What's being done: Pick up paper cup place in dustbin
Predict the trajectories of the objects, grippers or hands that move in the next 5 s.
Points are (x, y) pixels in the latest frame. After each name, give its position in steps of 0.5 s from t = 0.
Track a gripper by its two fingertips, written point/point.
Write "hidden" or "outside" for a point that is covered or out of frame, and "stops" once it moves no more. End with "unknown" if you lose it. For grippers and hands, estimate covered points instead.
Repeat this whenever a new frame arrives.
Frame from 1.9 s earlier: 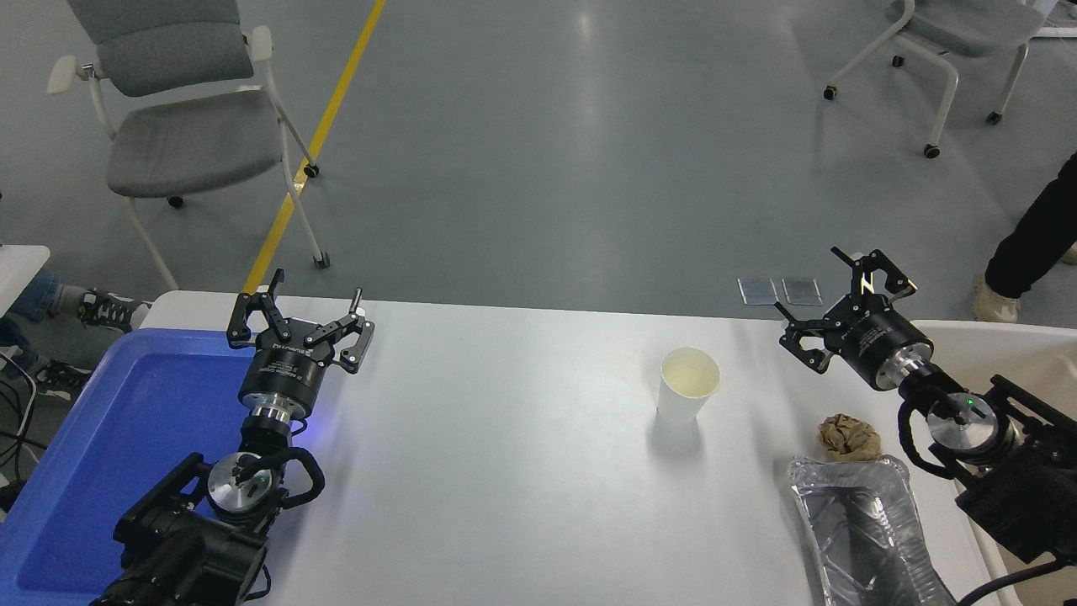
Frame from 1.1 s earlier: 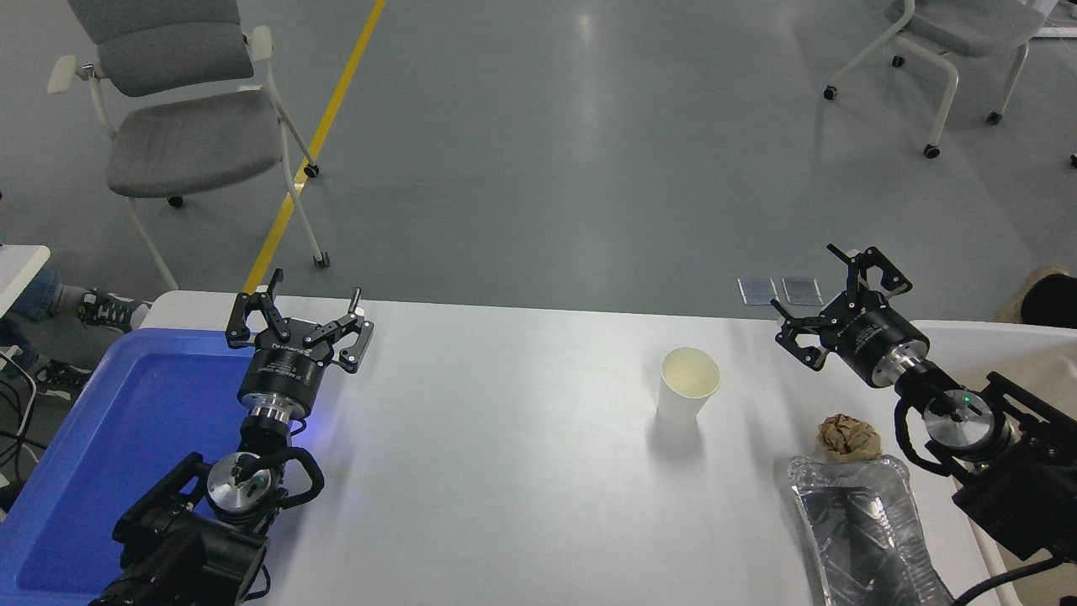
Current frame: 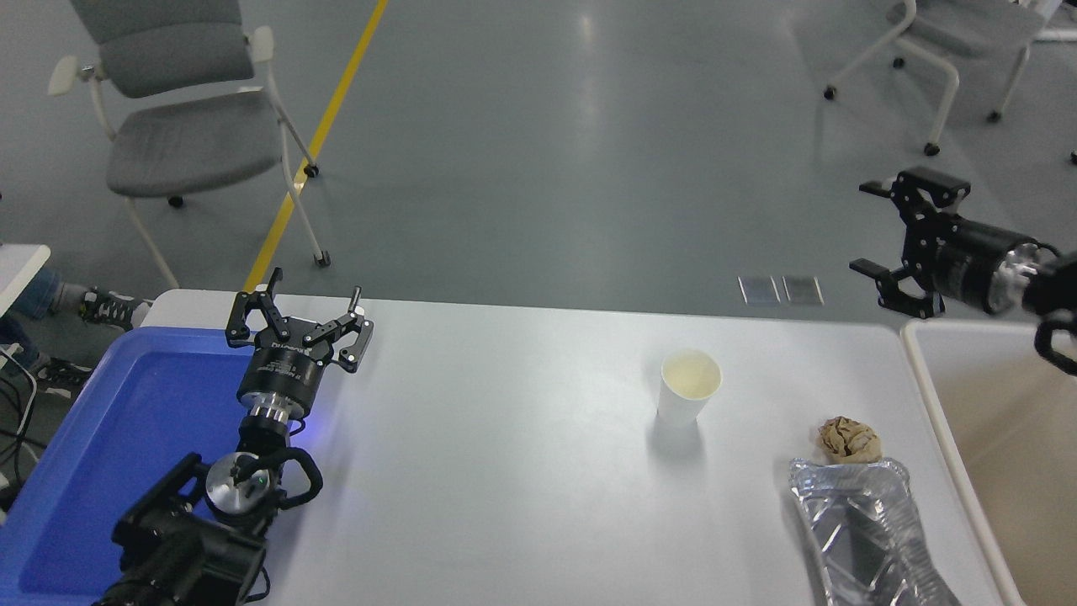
robot's right gripper: (863, 193)/(860, 265) (865, 200)/(907, 258) (743, 214)/(820, 228) (659, 265)/(740, 251) (672, 281)/(754, 272) (711, 295)/(793, 286) (703, 317)/(777, 306) (695, 346)/(763, 337) (694, 371)/(758, 362) (707, 381)/(739, 377) (726, 381)/(726, 381)

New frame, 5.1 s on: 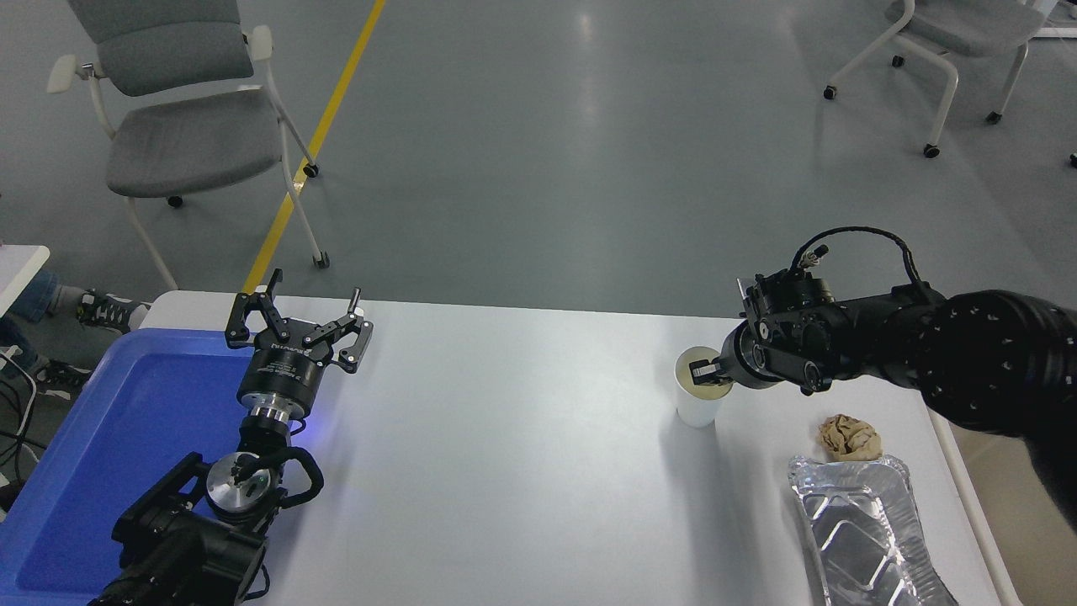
white paper cup: (702, 385) (744, 326) (798, 251) (874, 187) (997, 124) hidden hidden hidden hidden hidden hidden
robot's right gripper: (726, 379)/(726, 379) (760, 333)/(760, 333) (828, 238)/(828, 238) (909, 180)/(909, 180) outside outside outside outside outside outside outside

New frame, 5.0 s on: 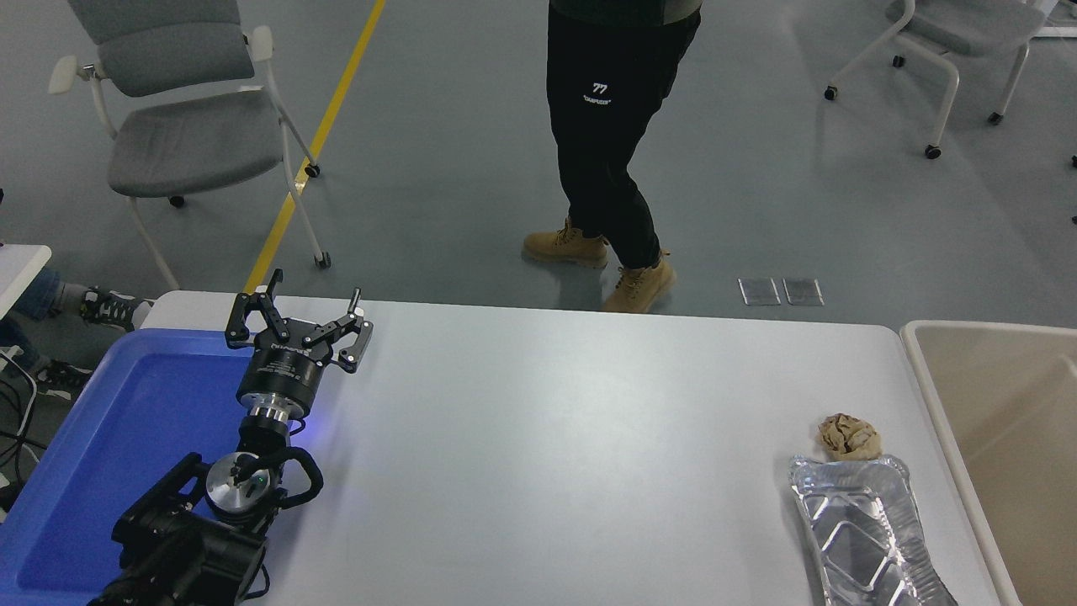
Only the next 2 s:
robot's right gripper: outside (1010, 198)/(1071, 248) (900, 263)/(986, 285) (839, 353)/(937, 360) (767, 382)/(868, 390)

